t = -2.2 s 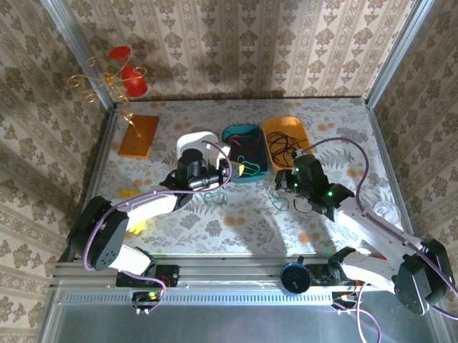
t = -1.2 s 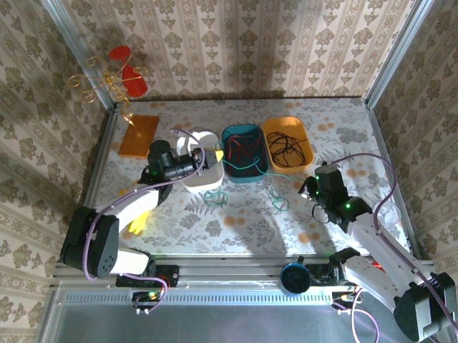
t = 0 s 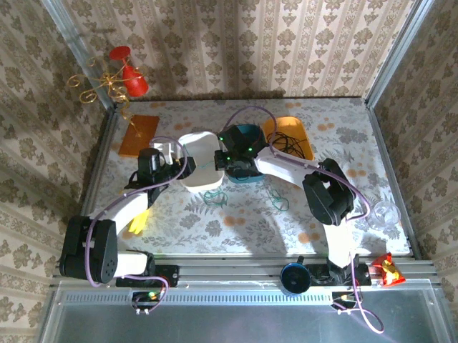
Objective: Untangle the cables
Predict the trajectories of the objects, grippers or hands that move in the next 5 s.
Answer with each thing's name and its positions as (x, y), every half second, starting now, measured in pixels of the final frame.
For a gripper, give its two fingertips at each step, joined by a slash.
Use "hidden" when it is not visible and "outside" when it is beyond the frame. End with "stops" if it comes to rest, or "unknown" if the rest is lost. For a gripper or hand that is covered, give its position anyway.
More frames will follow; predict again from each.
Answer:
white plastic bin: (200, 161) (200, 161) (200, 161) (200, 161) (200, 161) (199, 161) (198, 162) (199, 164) (199, 166) (199, 172) (201, 173)
green cable: (225, 166) (200, 156) (203, 152) (204, 149) (200, 152) (198, 156) (198, 159) (197, 161) (196, 165) (197, 172) (198, 173)
green cable: (215, 198) (215, 198) (215, 198) (215, 198) (215, 198) (215, 198) (216, 198) (216, 199) (218, 201) (225, 209) (225, 209)
robot's left gripper: (183, 161)/(194, 160) (162, 153)/(178, 150) (161, 155)/(178, 153) (161, 156)/(177, 153) (161, 156)/(178, 153) (164, 158)/(181, 156) (167, 158)/(184, 156) (204, 172)/(220, 177) (238, 174)/(252, 182) (230, 170)/(246, 178) (166, 181)/(183, 174)
robot's right gripper: (218, 161)/(219, 161) (227, 156)/(228, 156) (232, 155)/(233, 155) (235, 147)/(236, 147) (219, 157)/(219, 157) (216, 166)/(217, 166) (209, 166)/(217, 162) (243, 167)/(252, 165) (286, 199)/(296, 199) (278, 194)/(287, 194) (277, 193)/(286, 193)

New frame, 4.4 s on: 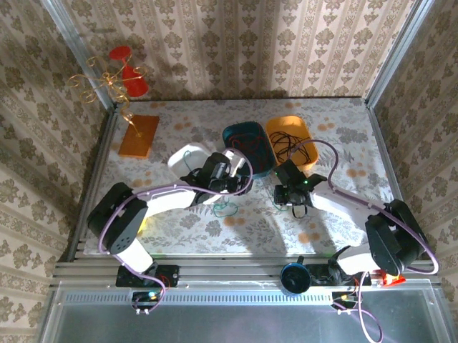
white plastic bin: (199, 172) (200, 173) (201, 175) (204, 172) (209, 160) (213, 151) stops
green cable: (197, 171) (198, 173) (198, 176) (201, 173) (207, 160) (212, 149) stops
green cable: (225, 209) (225, 209) (226, 209) (226, 210) (225, 211) (225, 211) (225, 210) (229, 200) (233, 182) (238, 168) (239, 162)
robot's left gripper: (236, 172)/(251, 180) (171, 173)/(190, 168) (171, 187)/(181, 182) (182, 158)/(184, 158) (191, 147)/(201, 146) (166, 147)/(187, 144) (165, 170)/(185, 166) (188, 163)/(204, 162) (220, 171)/(229, 174) (225, 170)/(226, 170) (212, 164)/(222, 164)
robot's right gripper: (279, 197)/(288, 197) (277, 193)/(286, 193) (276, 193)/(285, 193) (278, 192)/(286, 192) (262, 198)/(270, 196) (228, 213)/(238, 205) (227, 214)/(236, 205) (241, 200)/(241, 200) (241, 179)/(242, 179) (246, 171)/(247, 171) (246, 157)/(246, 157)

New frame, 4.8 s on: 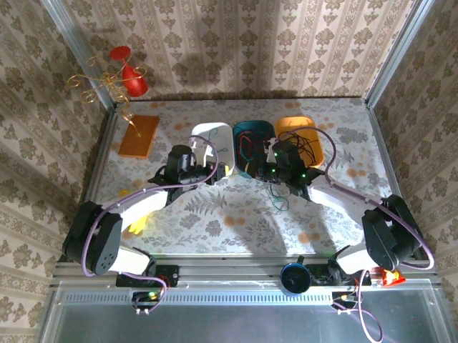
green cable: (242, 163) (234, 161) (227, 160) (219, 158) (213, 159) stops
robot's left gripper: (227, 168)/(227, 168) (165, 159)/(182, 153) (150, 166)/(170, 158) (203, 160)/(222, 162) (239, 165)/(255, 172) (242, 168)/(258, 176) stops
robot's right gripper: (248, 168)/(249, 168) (238, 146)/(238, 146) (225, 153)/(234, 151) (260, 167)/(271, 166) (287, 205)/(298, 207) (286, 205)/(295, 207) (284, 192)/(293, 194) (279, 197)/(288, 198) (279, 202)/(287, 203) (279, 197)/(287, 198) (277, 202)/(286, 203)

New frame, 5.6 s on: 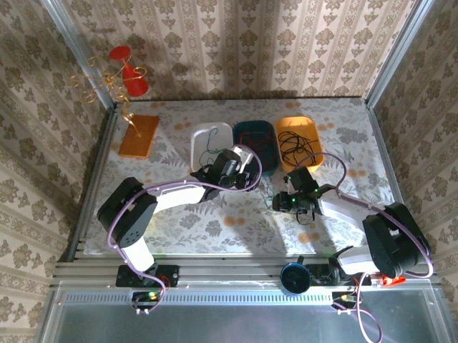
green cable: (271, 199) (272, 198) (269, 192) (266, 185) (266, 180) (264, 176) (263, 176) (257, 176) (231, 160) (216, 154) (216, 156)
robot's left gripper: (241, 168)/(257, 176) (241, 168)/(257, 176) (244, 168)/(260, 177) (245, 160)/(254, 165) (251, 166)/(259, 170) (258, 168)/(258, 169) (256, 173)/(256, 173) (252, 176)/(253, 176) (239, 165)/(239, 165) (205, 142)/(218, 140) (163, 145)/(189, 145)
robot's right gripper: (275, 206)/(283, 207) (277, 207)/(284, 207) (282, 206)/(283, 206) (275, 194)/(275, 194) (272, 186)/(272, 186) (272, 182)/(272, 182) (278, 174)/(279, 174) (285, 170)/(286, 170) (289, 174)/(290, 174) (291, 177)/(293, 177) (320, 169)/(334, 172)

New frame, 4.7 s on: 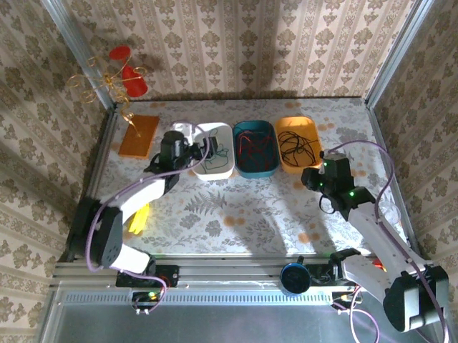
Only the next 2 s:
robot's left gripper: (192, 138)/(213, 138) (125, 169)/(152, 165) (127, 174)/(153, 172) (133, 162)/(158, 161) (132, 165)/(158, 163)
robot's right gripper: (306, 173)/(314, 175) (313, 175)/(340, 177) (309, 159)/(334, 160) stops

